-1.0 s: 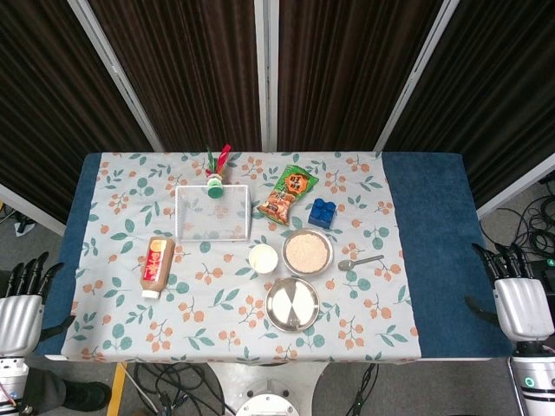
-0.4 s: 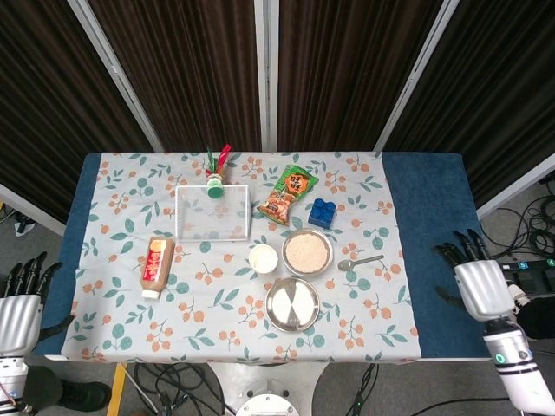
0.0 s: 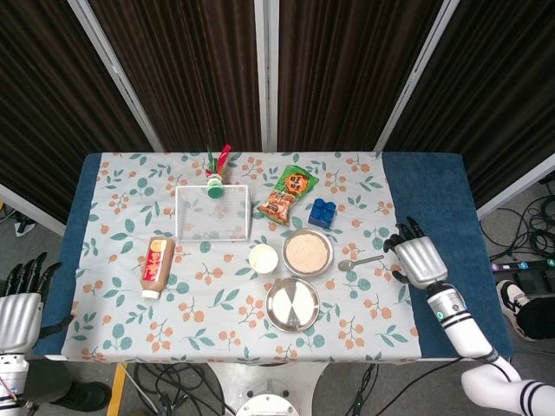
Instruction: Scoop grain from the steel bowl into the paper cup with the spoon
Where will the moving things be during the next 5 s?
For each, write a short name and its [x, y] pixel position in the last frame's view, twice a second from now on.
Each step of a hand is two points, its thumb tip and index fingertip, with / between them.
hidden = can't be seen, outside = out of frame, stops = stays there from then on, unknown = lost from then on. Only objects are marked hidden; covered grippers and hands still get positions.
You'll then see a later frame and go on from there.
metal spoon: [360, 262] [360, 262] [360, 262] [360, 262] [360, 262] [359, 256] [335, 247] [316, 243] [311, 244] [320, 244] [322, 242]
right robot hand: [393, 272]/[385, 250] [369, 267]/[362, 254] [365, 265]/[359, 257] [365, 264]/[361, 257] [364, 263]/[361, 258] [365, 257]/[362, 251] [335, 249]/[331, 241] [316, 245]/[311, 236] [311, 246]/[307, 236] [321, 246]/[315, 237] [324, 244]/[318, 235]

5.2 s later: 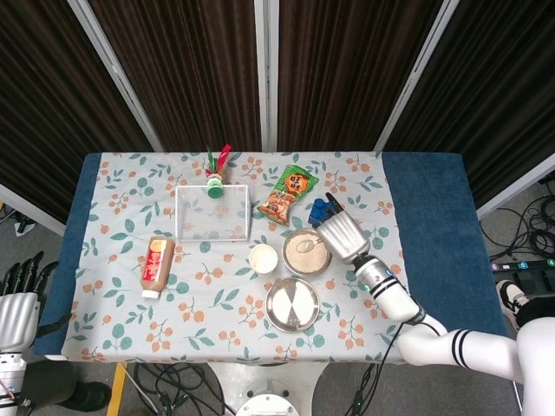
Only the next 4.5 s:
metal spoon: [320, 241] [284, 245] [271, 241] [265, 237] [268, 238] [272, 240] [273, 241] [281, 254] [292, 285] [297, 302]
right robot hand: [323, 243]/[317, 233] [286, 246]/[277, 237] [277, 238]/[271, 230] [271, 234]/[265, 225] [274, 234]/[270, 226] [278, 236]/[275, 228] [280, 238]/[276, 230] [287, 255]/[282, 247] [297, 284]/[290, 278] [302, 296]/[292, 286]

